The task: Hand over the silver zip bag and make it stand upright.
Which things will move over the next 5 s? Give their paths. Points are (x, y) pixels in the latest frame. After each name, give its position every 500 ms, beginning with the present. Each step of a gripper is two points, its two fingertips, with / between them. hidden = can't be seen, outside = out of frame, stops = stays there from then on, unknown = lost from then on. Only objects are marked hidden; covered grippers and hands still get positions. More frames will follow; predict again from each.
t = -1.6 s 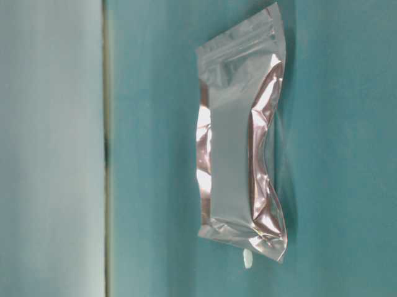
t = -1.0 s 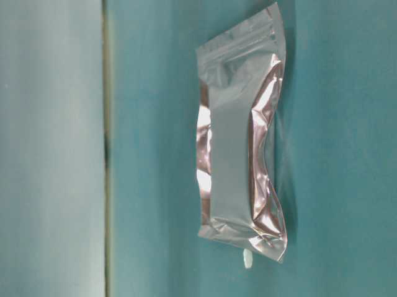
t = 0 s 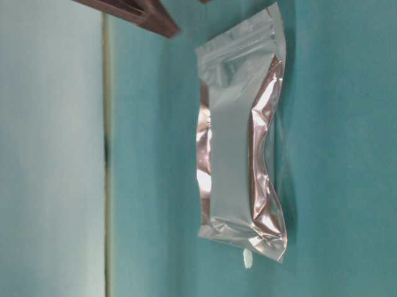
silver zip bag: (239, 137) (239, 139) (239, 141) (228, 148) (177, 127) (144, 131) (112, 136) (104, 137) (116, 139) (121, 141) (122, 142)
left gripper: (175, 34)/(205, 1) (199, 63)/(221, 29) (223, 92)/(237, 56) (223, 83)/(224, 74) (122, 79)/(125, 77) (81, 102)/(83, 101) (41, 125)/(41, 125) (39, 136)/(39, 136) (58, 139)/(58, 139) (73, 142)/(73, 142) (77, 143)/(77, 143)

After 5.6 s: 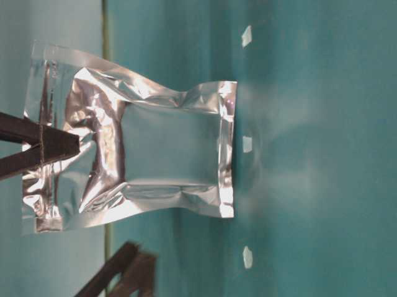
left gripper: (79, 144)/(79, 144) (79, 144)/(79, 144) (79, 144)/(79, 144) (78, 146)/(78, 146) (79, 147)/(78, 147) (84, 145)/(76, 145) (81, 133)/(53, 134) (17, 110)/(0, 114) outside outside outside
right gripper: (150, 254)/(132, 244) (188, 188)/(164, 187) (206, 150)/(173, 154) (205, 135)/(179, 140) (202, 135)/(186, 139) (202, 135)/(188, 139) (205, 135)/(190, 139) (209, 135)/(193, 139) stops

